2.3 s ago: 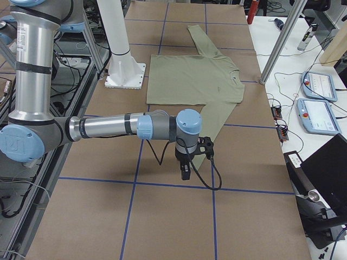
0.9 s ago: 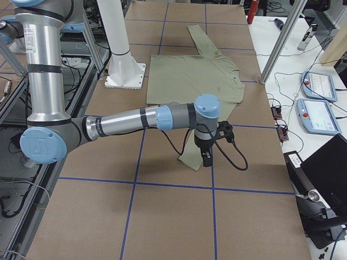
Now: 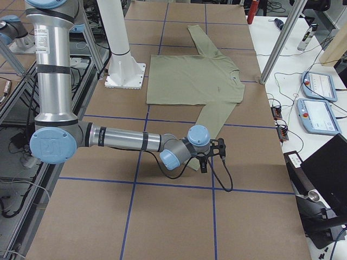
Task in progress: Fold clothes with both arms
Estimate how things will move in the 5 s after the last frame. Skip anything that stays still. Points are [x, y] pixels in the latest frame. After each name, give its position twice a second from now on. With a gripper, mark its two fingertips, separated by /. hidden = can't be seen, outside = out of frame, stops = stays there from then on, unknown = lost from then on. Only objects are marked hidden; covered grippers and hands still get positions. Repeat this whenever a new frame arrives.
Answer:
robot's right gripper: [203, 152]/[204, 169] [200, 156]/[201, 170] [196, 158]/[197, 172] [195, 159]/[196, 172] [195, 161]/[196, 170] [196, 162]/[196, 171] [196, 163]/[196, 171] [197, 166]/[197, 166] [202, 152]/[202, 152] [209, 110]/[209, 111] [214, 74]/[214, 75]

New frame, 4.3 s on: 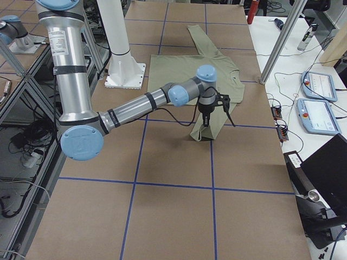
robot's left gripper: outside outside outside outside outside outside outside outside [203, 2]/[201, 6] [196, 16]/[195, 19] [197, 21]/[196, 24]
robot's right gripper: [206, 125]/[206, 126] [211, 84]/[211, 85] [218, 59]/[218, 60] [217, 50]/[217, 50] [213, 50]/[213, 50] [215, 50]/[215, 50] [218, 44]/[218, 49] [229, 45]/[230, 53] [240, 63]/[243, 73] [243, 78]/[247, 89] [243, 80]/[247, 90]

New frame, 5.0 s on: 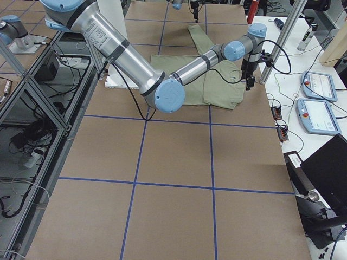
robot's left gripper: [197, 21]/[196, 24] [197, 24]/[197, 27] [197, 25]/[196, 28] [197, 26]/[196, 28] [197, 27]/[196, 28] [197, 27]/[196, 27] [200, 26]/[200, 26] [209, 25]/[209, 25] [212, 42]/[212, 42] [212, 65]/[213, 65] [209, 78]/[209, 78]

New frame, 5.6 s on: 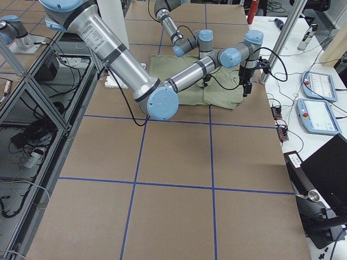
robot's left gripper: [205, 87]/[205, 87] [205, 86]/[208, 89] [204, 76]/[207, 81] [204, 60]/[205, 64] [190, 44]/[190, 47] [170, 41]/[170, 43] [157, 49]/[159, 50] [153, 55]/[155, 56] [153, 56]/[154, 57] [151, 58]/[151, 58] [150, 55]/[150, 56]
robot's right gripper: [240, 86]/[244, 96] [240, 86]/[244, 97] [235, 85]/[238, 95] [213, 81]/[214, 92] [182, 79]/[179, 90] [164, 83]/[159, 95] [158, 83]/[152, 95] stops

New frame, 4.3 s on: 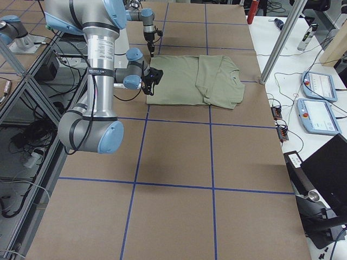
robot's left gripper: [152, 58]/[152, 58] [151, 57]/[151, 57] [148, 54]/[148, 54] [147, 54]/[147, 54] [147, 54]/[147, 54] [147, 54]/[147, 54] [147, 54]/[147, 54] [147, 54]/[147, 54] [147, 54]/[147, 54] [147, 54]/[147, 54] [145, 49]/[145, 49]
robot's right gripper: [157, 83]/[152, 95] [157, 85]/[151, 96] [154, 90]/[146, 99] [150, 93]/[141, 102] [151, 94]/[143, 102] [152, 97]/[145, 105] [152, 98]/[145, 106] [152, 99]/[145, 106] [151, 99]/[146, 106] [150, 101]/[149, 102] [149, 93]/[149, 93]

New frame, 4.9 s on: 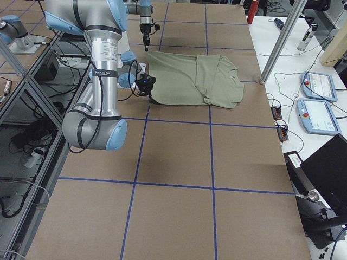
olive green long-sleeved shirt: [194, 80] [194, 79] [194, 79] [196, 79] [199, 80] stops
robot's left gripper: [146, 52]/[146, 52] [143, 33]/[143, 33] [158, 35]/[158, 35] [188, 35]/[188, 35] [205, 40]/[205, 40] [214, 51]/[215, 51] [214, 55]/[214, 55] [209, 51]/[209, 53] [193, 46]/[192, 49] [184, 53]/[184, 57] [182, 56]/[182, 59]
robot's right gripper: [151, 97]/[150, 97] [142, 75]/[142, 75] [157, 68]/[156, 69] [190, 69]/[190, 69] [214, 74]/[214, 74] [227, 88]/[226, 88] [227, 97]/[227, 98] [229, 94]/[227, 101] stops

